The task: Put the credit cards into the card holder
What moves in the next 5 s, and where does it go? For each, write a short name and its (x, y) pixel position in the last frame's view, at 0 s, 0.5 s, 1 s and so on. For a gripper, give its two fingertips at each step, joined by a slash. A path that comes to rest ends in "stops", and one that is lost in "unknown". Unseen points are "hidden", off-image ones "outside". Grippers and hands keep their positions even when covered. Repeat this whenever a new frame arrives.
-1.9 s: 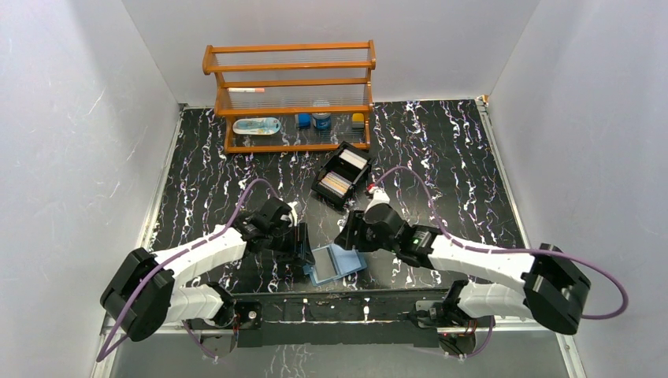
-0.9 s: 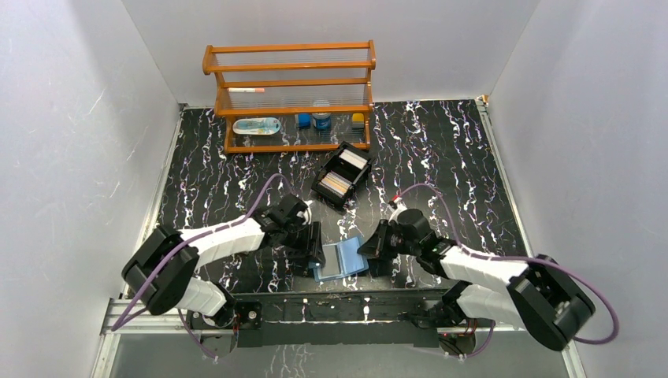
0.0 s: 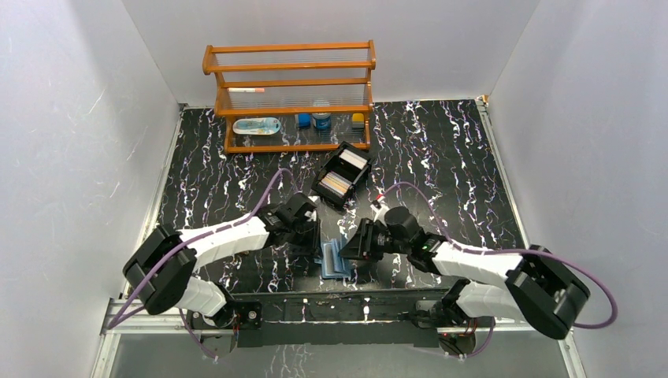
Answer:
robot's left gripper: (319, 257)/(321, 257) (314, 256)/(321, 255) (313, 252)/(319, 251) (305, 261)/(309, 260) (312, 266)/(315, 265) (307, 265)/(313, 264) (306, 263)/(316, 261) (308, 261)/(322, 260) (305, 259)/(317, 258) (298, 261)/(310, 260) (303, 255)/(309, 254)
robot's right gripper: (339, 253)/(346, 255) (331, 257)/(339, 259) (335, 254)/(341, 255) (342, 248)/(344, 248) (332, 259)/(335, 259) (328, 260)/(331, 259) (327, 257)/(331, 257) (328, 257)/(332, 257) (328, 258)/(332, 258) (327, 259)/(331, 259) (322, 259)/(324, 258)

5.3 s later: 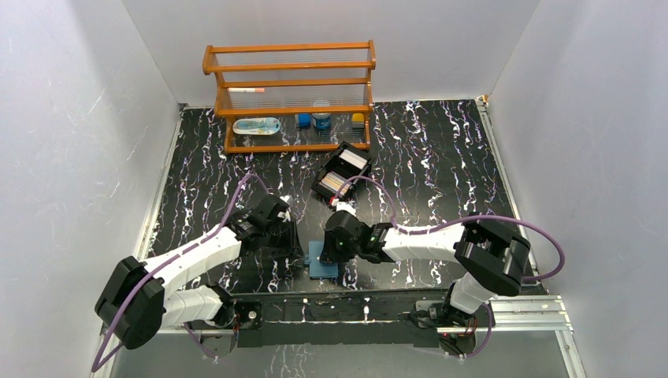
robot's left gripper: (300, 257)/(303, 256) (306, 261)/(308, 261) (309, 262)/(311, 262) (304, 257)/(311, 256) (307, 246)/(311, 245) (307, 251)/(311, 250) stops

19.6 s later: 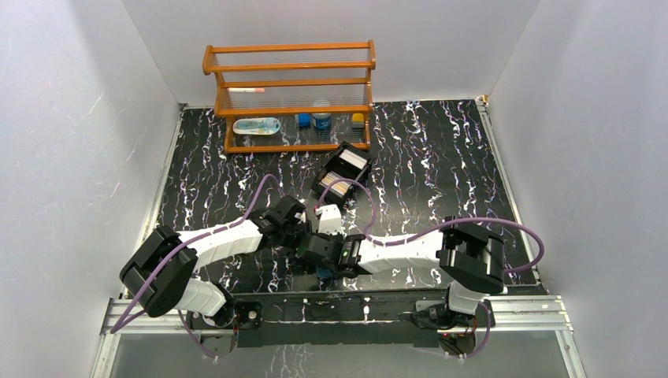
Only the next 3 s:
robot's left gripper: (312, 260)/(316, 260) (311, 261)/(315, 261) (311, 262)/(316, 261) (310, 265)/(314, 264) (304, 256)/(312, 254) (283, 203)/(310, 202) (262, 208)/(289, 211)
robot's right gripper: (325, 255)/(325, 255) (326, 259)/(326, 259) (325, 261)/(326, 261) (325, 267)/(325, 267) (330, 275)/(334, 273) (336, 245)/(369, 240) (377, 226)/(403, 227)

